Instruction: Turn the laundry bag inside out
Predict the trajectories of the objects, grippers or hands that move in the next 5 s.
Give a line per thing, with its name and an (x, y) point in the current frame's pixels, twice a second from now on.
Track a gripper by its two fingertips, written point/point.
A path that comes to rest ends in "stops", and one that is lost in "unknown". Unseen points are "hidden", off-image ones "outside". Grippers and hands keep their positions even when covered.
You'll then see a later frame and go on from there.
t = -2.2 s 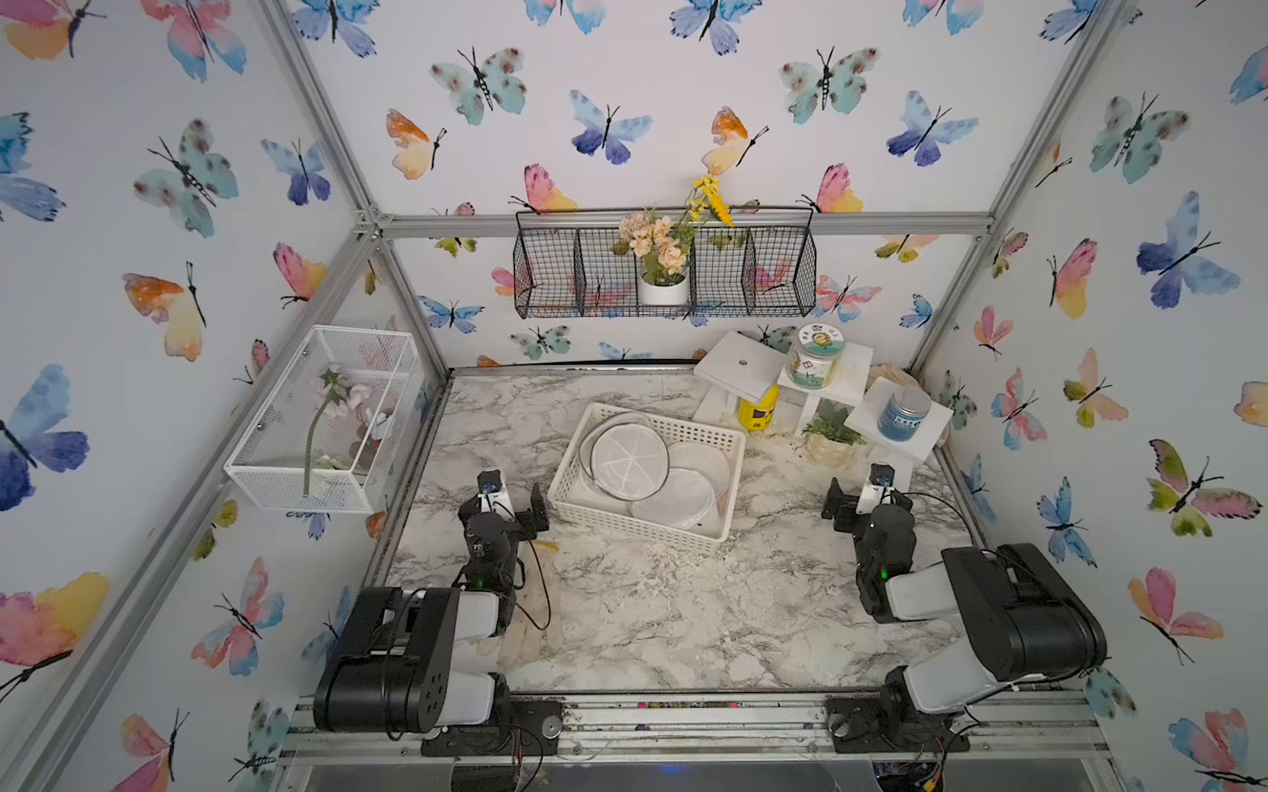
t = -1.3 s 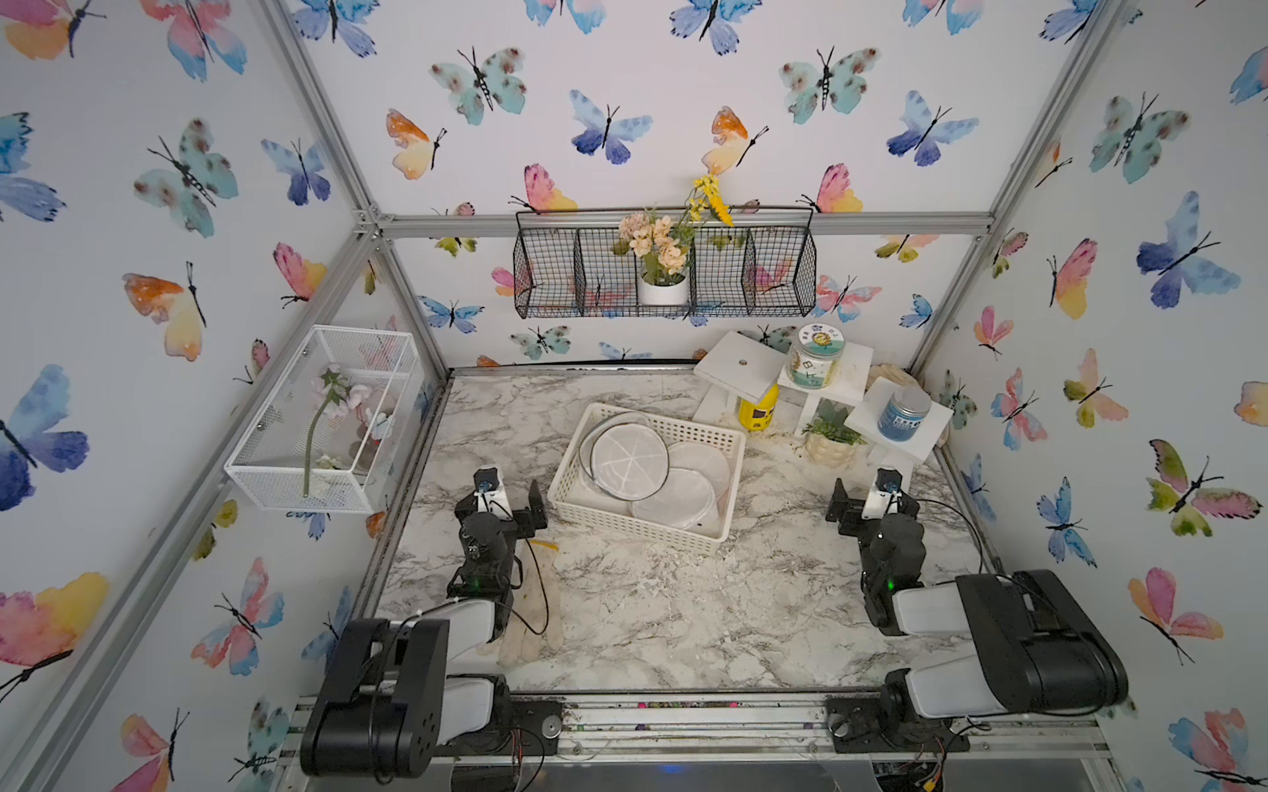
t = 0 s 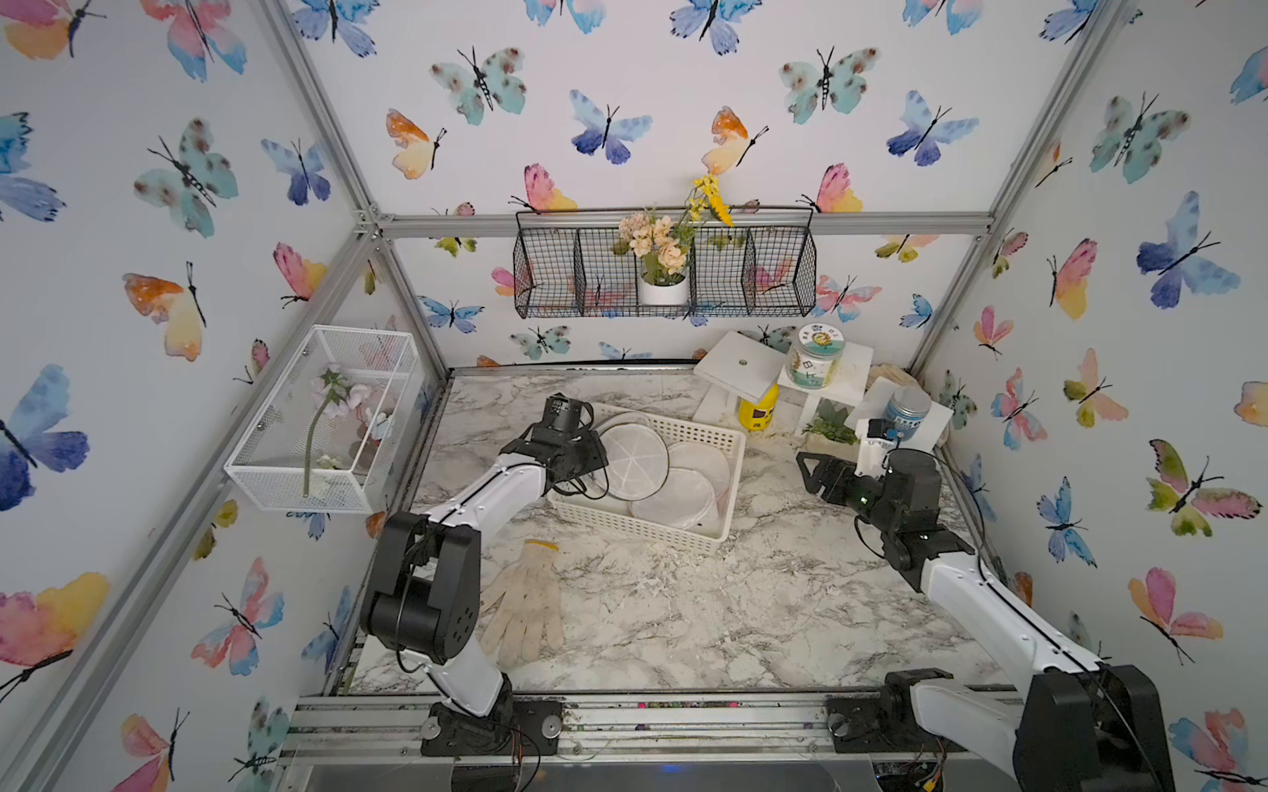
white mesh laundry bag with grey trim: (626, 457) (626, 457) (626, 457) (627, 453) (638, 446) (670, 447) (677, 447) (674, 444) (674, 439) stops
robot's left gripper: (581, 458)/(602, 450) (567, 468)/(588, 458) (574, 463)/(586, 457) (581, 452)/(582, 451) (598, 393)/(599, 393) (662, 395)/(663, 396) (666, 394)/(667, 395) (667, 395)/(668, 395) (676, 402)/(677, 403) (651, 396)/(689, 419) (663, 416)/(704, 447)
robot's right gripper: (800, 452)/(828, 460) (798, 448)/(825, 457) (798, 445)/(825, 454) (800, 436)/(827, 444) (801, 403)/(827, 403) (720, 423)/(741, 396) (702, 415)/(731, 395) (684, 420)/(714, 405) (695, 424)/(717, 413) (706, 419)/(706, 418) (709, 399)/(710, 398)

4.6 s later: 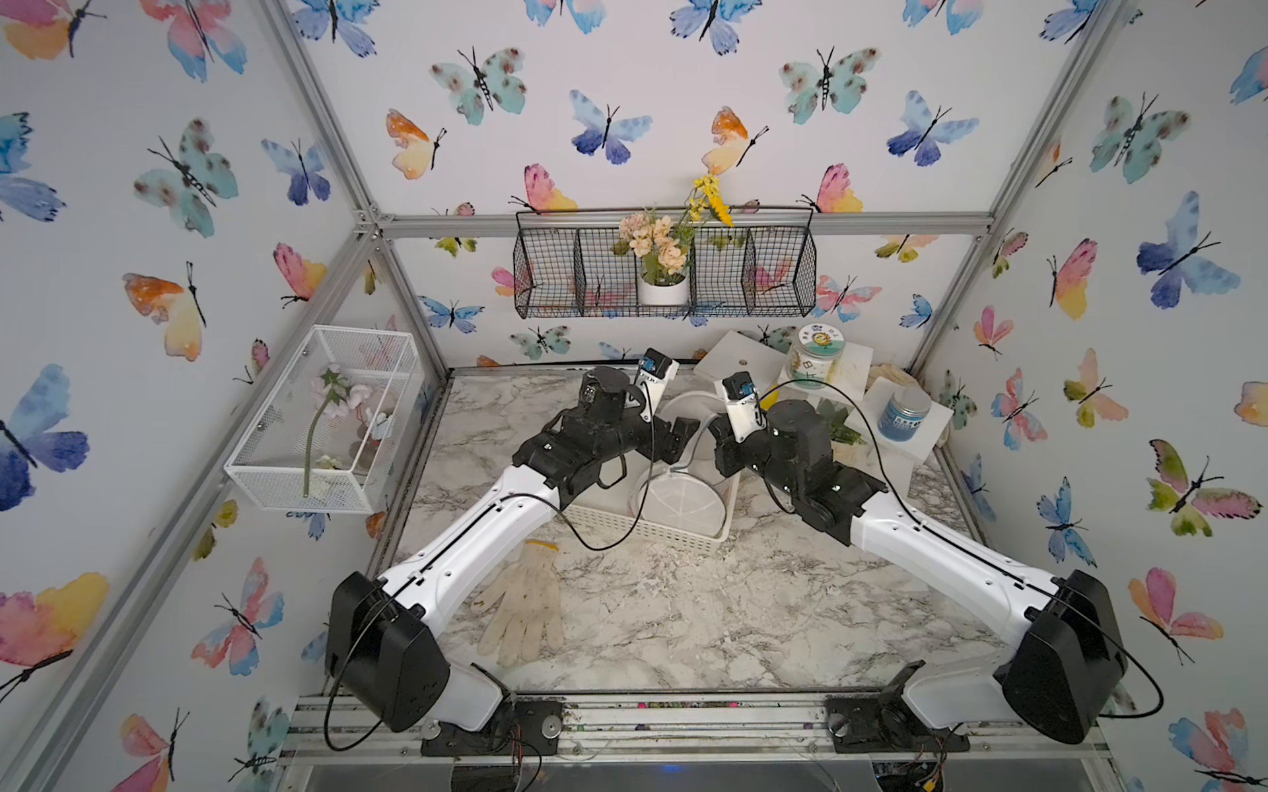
white mesh laundry bag with grey trim: (680, 445) (681, 434) (682, 422) (684, 431) (687, 449) (680, 498) (679, 515) (676, 517) (671, 515) (666, 514) (662, 509)
robot's left gripper: (655, 399)/(696, 424) (662, 419)/(702, 453) (670, 399)/(715, 434) (640, 378)/(687, 411) (668, 403)/(677, 414) (681, 461)/(682, 462) (678, 499)/(679, 499) (679, 502)/(680, 503) (673, 516)/(673, 516) (663, 514)/(667, 518) (633, 474)/(662, 508)
robot's right gripper: (705, 415)/(705, 414) (710, 395)/(710, 395) (705, 384)/(706, 384) (699, 411)/(700, 411) (699, 438)/(699, 437) (705, 463)/(708, 460) (700, 510)/(731, 493) (695, 503)/(727, 477) (690, 514)/(710, 487) (693, 509)/(694, 507) (689, 500)/(689, 499)

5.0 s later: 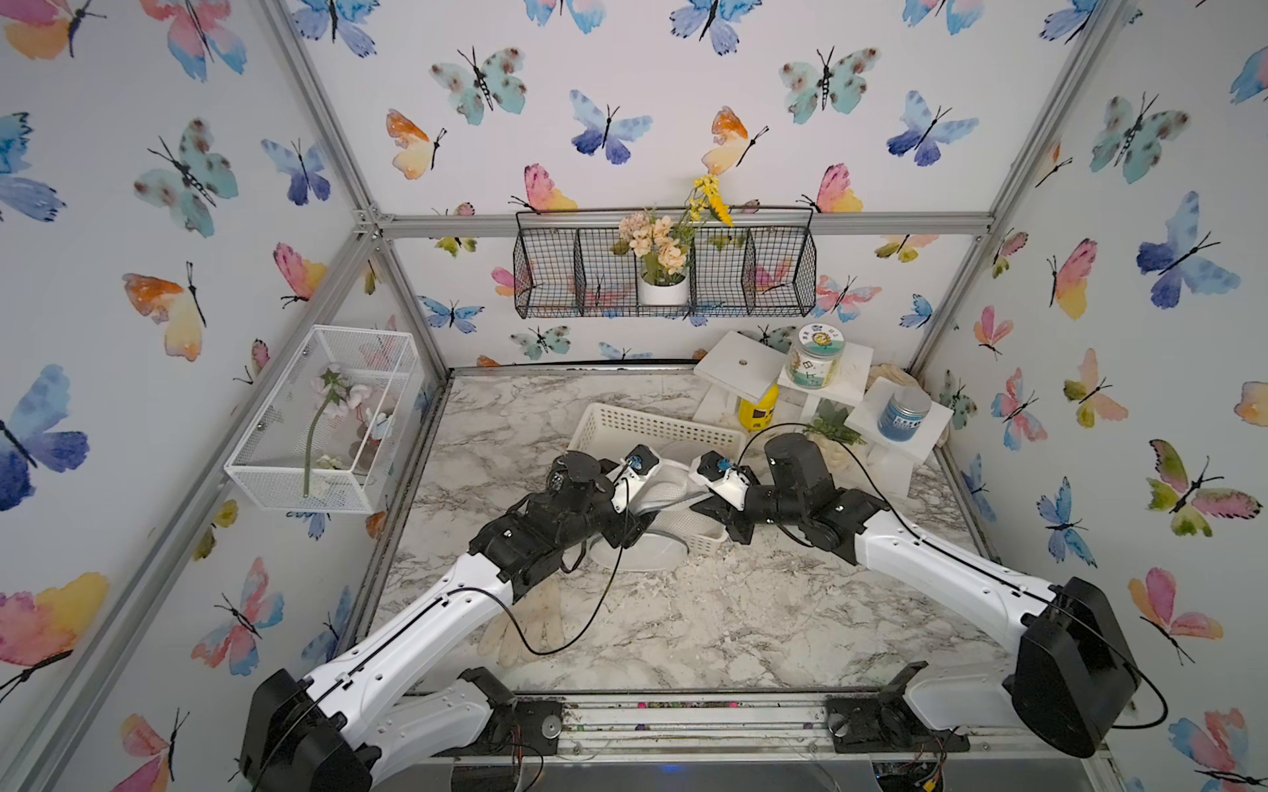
robot's left gripper: (633, 474)/(662, 508) (641, 453)/(671, 505) (670, 472)/(681, 506) (675, 490)/(681, 507) (674, 484)/(685, 522) (674, 487)/(684, 517) (672, 491)/(673, 493) (670, 480)/(671, 482) (670, 478)/(670, 480) (672, 485)/(672, 487) (669, 508)/(670, 511)
robot's right gripper: (689, 500)/(689, 499) (691, 505)/(692, 503) (694, 508)/(694, 507) (697, 504)/(697, 502) (693, 492)/(694, 490) (694, 490)/(694, 488) (694, 497)/(704, 469) (710, 509)/(727, 480) (712, 472)/(712, 471) (713, 425)/(714, 424) (678, 461)/(682, 449)

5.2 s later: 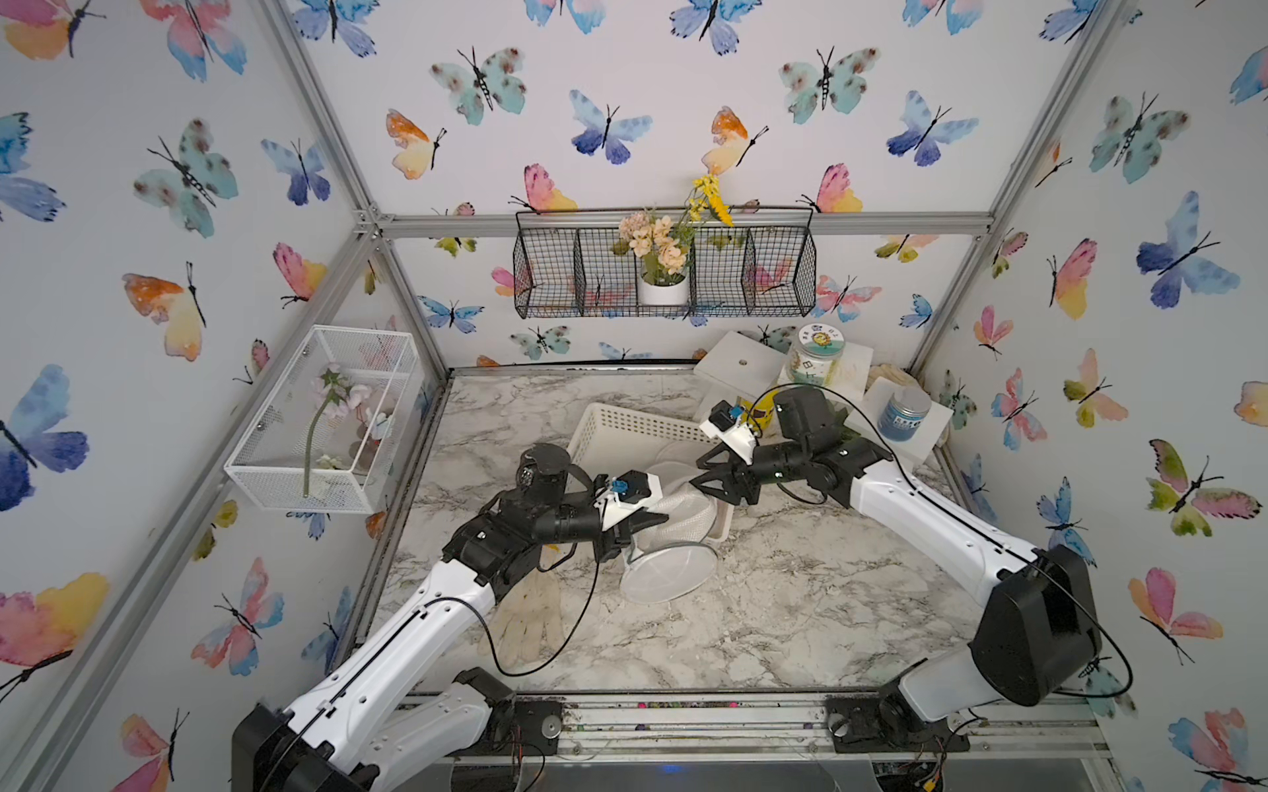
white mesh laundry bag with grey trim: (672, 527) (705, 533) (705, 489) (707, 497) (711, 511) (710, 493) (703, 501) (698, 502) (690, 494) (703, 477) (701, 477)
robot's left gripper: (667, 514)/(667, 516) (680, 490)/(680, 492) (686, 469)/(687, 471) (691, 476)/(692, 478) (698, 483)/(699, 485) (692, 474)/(693, 476) (692, 484)/(693, 487) (697, 491)/(698, 493) (673, 453)/(694, 505) (674, 470)/(697, 502) (679, 457)/(692, 468)
robot's right gripper: (692, 479)/(699, 460) (725, 465)/(744, 452) (744, 434)/(771, 418) (740, 444)/(754, 434) (726, 459)/(733, 452) (767, 450)/(800, 426) (749, 475)/(765, 443) (729, 486)/(732, 468) (730, 472)/(730, 471) stops

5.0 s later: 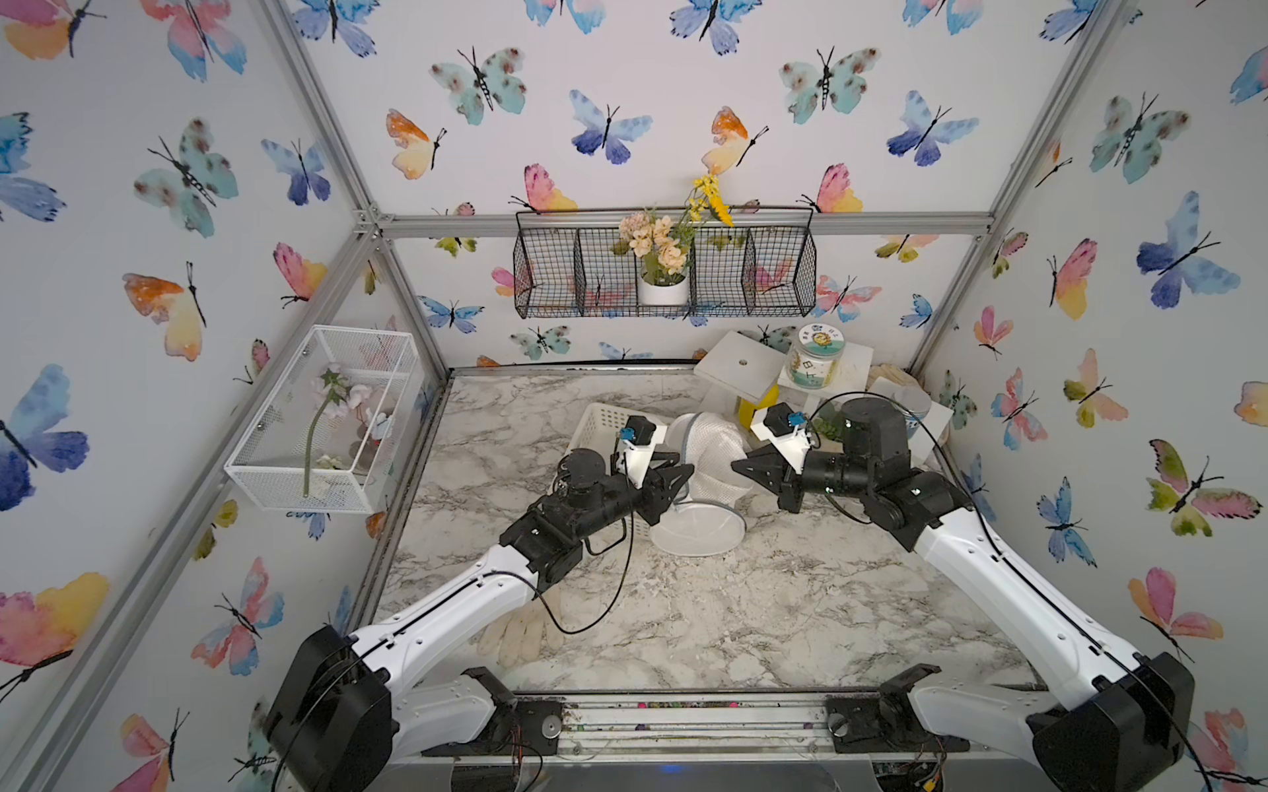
white mesh laundry bag with grey trim: (701, 477) (713, 477) (693, 475) (713, 440) (715, 424) (714, 409) (719, 402) (727, 399) (733, 387) (737, 374) (741, 360)
robot's left gripper: (679, 457)/(692, 468) (665, 438)/(666, 439) (661, 442)/(661, 443) (652, 469)/(662, 477) (632, 431)/(661, 467) (642, 422)/(674, 456) (662, 443)/(663, 444) (688, 481)/(689, 481) (657, 467)/(686, 482) (663, 402)/(718, 442) (696, 381)/(718, 396)
robot's right gripper: (732, 463)/(733, 462) (743, 474)/(744, 473) (748, 490)/(749, 489) (749, 439)/(749, 438) (746, 426)/(747, 425) (745, 403)/(746, 402) (760, 372)/(760, 372) (781, 345)/(781, 345) (773, 354)/(773, 355) (771, 345)/(771, 345) (780, 328)/(779, 329)

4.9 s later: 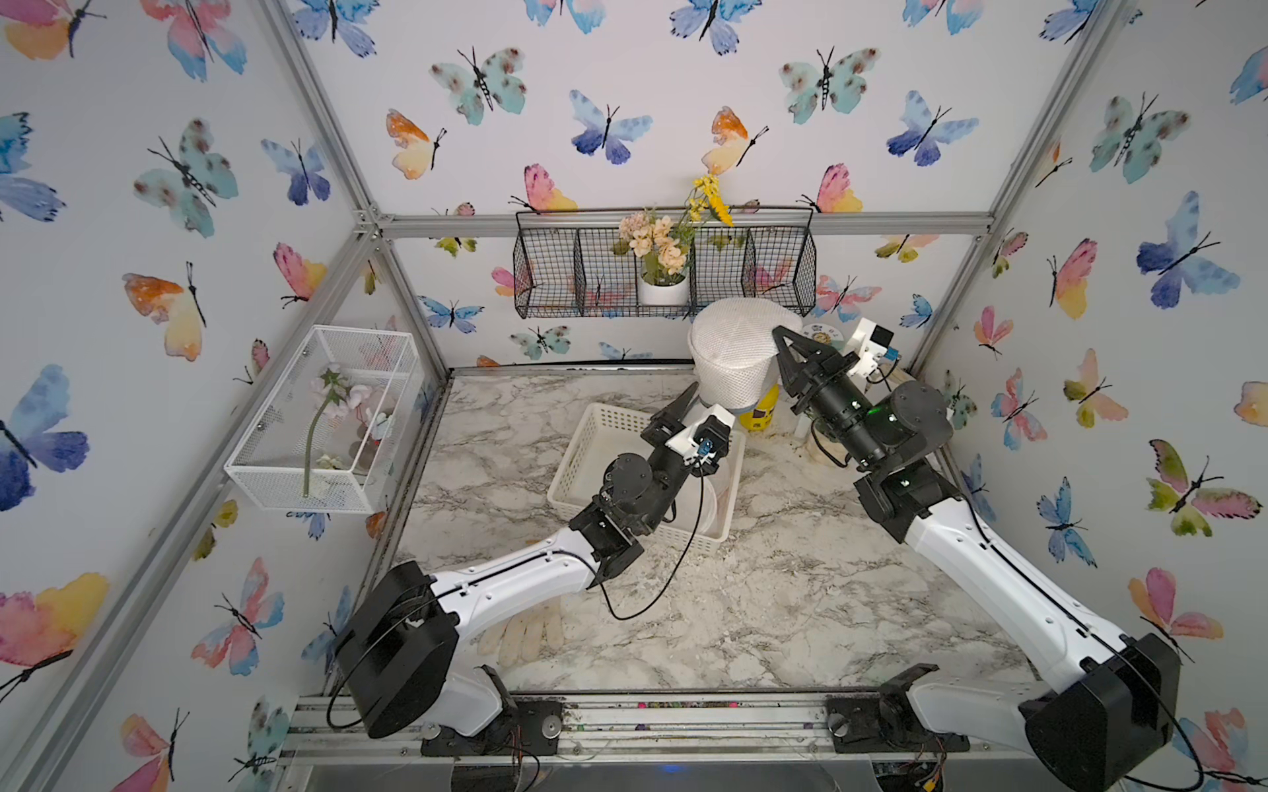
white mesh laundry bag with grey trim: (741, 362) (743, 349) (746, 358) (753, 383) (726, 400) (699, 416) (680, 435) (663, 429) (656, 420) (655, 425) (642, 501)
robot's left gripper: (694, 384)/(725, 407) (701, 397)/(702, 398) (679, 379)/(717, 407) (595, 374)/(655, 411) (647, 397)/(682, 450) (673, 383)/(685, 405) (665, 374)/(666, 375) (631, 370)/(633, 371) (614, 356)/(615, 357) (616, 357)/(617, 358) (572, 344)/(615, 361)
robot's right gripper: (779, 329)/(778, 330) (786, 303)/(785, 303) (785, 323)/(785, 324) (761, 338)/(761, 339) (724, 356)/(724, 356) (706, 362)/(706, 363) (723, 348)/(732, 360) (723, 470)/(736, 452) (640, 479)/(658, 456) (632, 446)/(634, 444) (666, 429)/(667, 429)

